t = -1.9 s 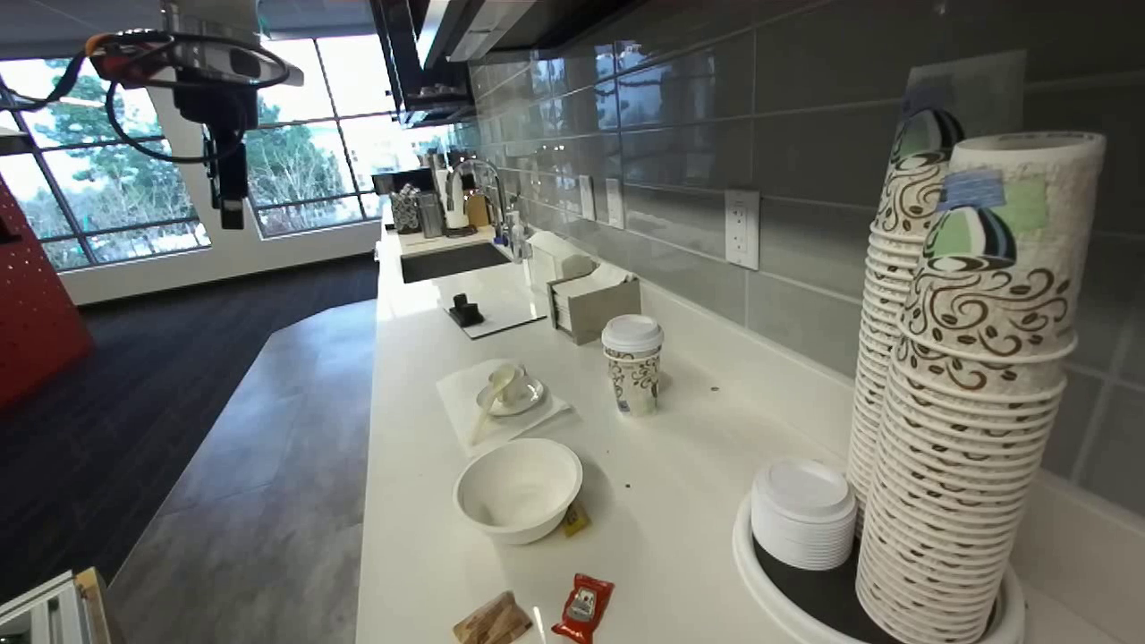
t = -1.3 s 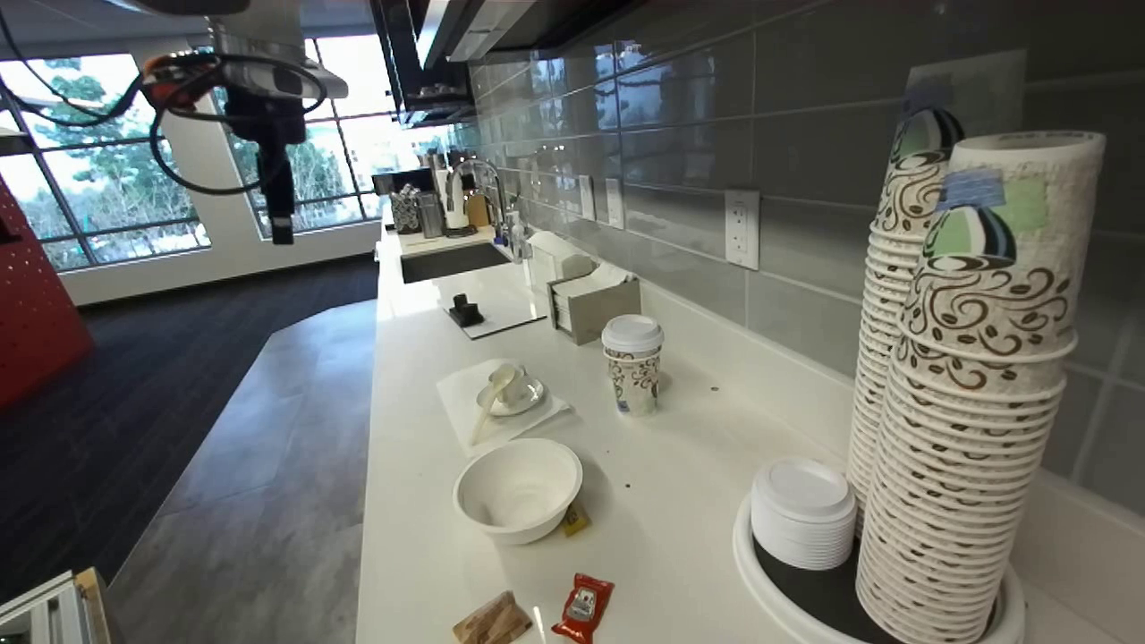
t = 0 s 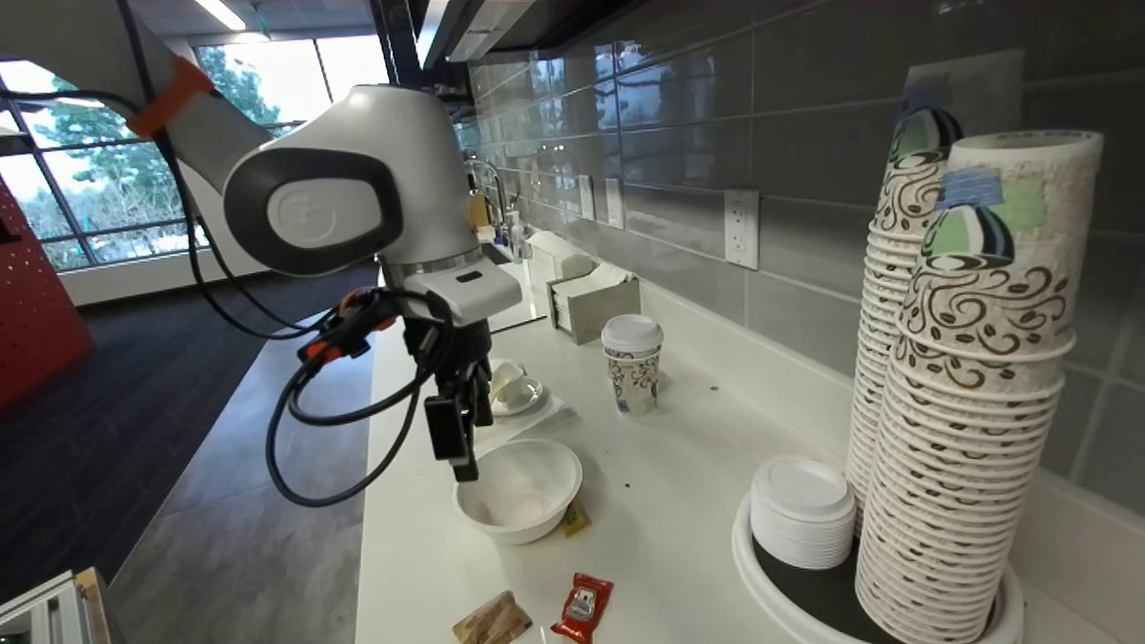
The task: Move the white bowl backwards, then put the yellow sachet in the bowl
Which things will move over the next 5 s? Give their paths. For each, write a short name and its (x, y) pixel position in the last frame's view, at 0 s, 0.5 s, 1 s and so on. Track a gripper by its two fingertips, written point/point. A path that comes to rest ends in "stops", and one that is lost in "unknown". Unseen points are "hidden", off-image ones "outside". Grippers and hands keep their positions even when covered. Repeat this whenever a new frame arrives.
white bowl: (519, 490) (519, 490) (519, 490) (519, 490) (517, 489) (532, 481) (563, 458) (596, 425) (624, 422) (647, 445) (667, 465)
yellow sachet: (571, 506) (571, 506) (571, 506) (571, 506) (571, 506) (585, 503) (596, 501) stops
gripper: (470, 477)/(485, 427) (471, 481)/(486, 431) (477, 518)/(490, 462) (506, 542)/(515, 480) (527, 548)/(531, 510) (538, 535)/(539, 530) (542, 496)/(542, 491) (569, 453)/(571, 449) (607, 474)/(609, 470) (622, 504)/(624, 499) (634, 511)/(640, 503)

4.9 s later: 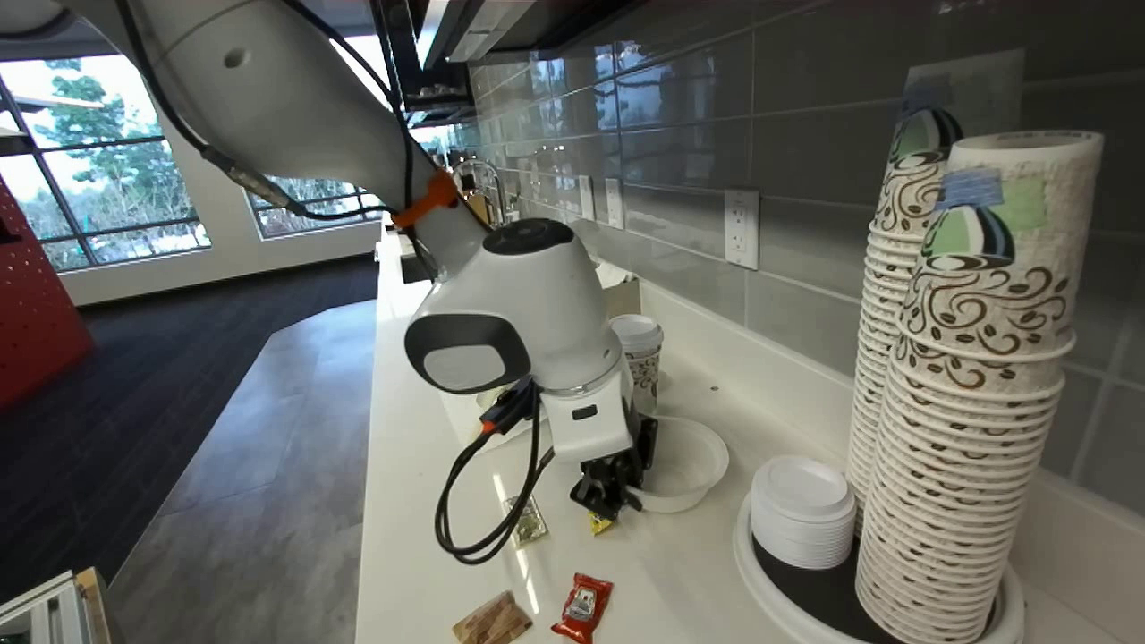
gripper: (633, 509)/(637, 504) (619, 530)/(643, 496) (604, 521)/(641, 462) (554, 516)/(602, 462) (520, 527)/(578, 476) (513, 538)/(576, 490) (541, 553)/(605, 509) (547, 558)/(609, 523) (569, 544)/(606, 525) (588, 532)/(590, 531) (590, 530)/(590, 530)

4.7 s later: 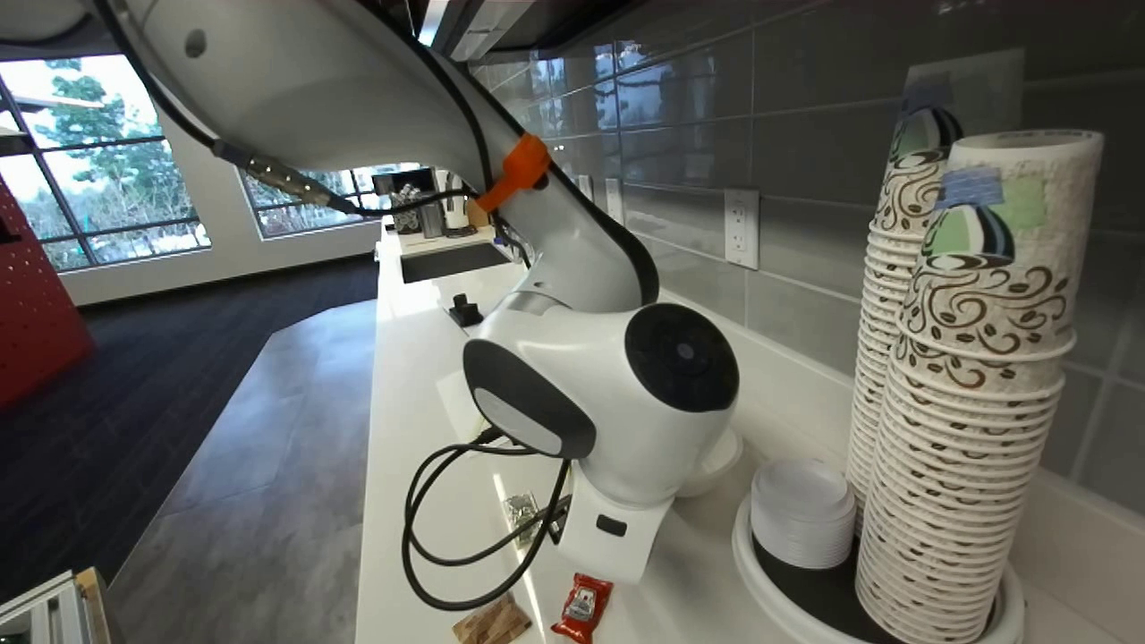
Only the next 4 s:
yellow sachet: hidden hidden hidden hidden (620, 431) (650, 446) (660, 450) stops
gripper: (589, 532)/(590, 531) (591, 525)/(592, 525) (577, 496)/(577, 495) (598, 460)/(598, 460) (634, 448)/(635, 448) (653, 443)/(662, 441) (635, 447)/(685, 437) (558, 488)/(635, 456) (467, 548)/(544, 484)

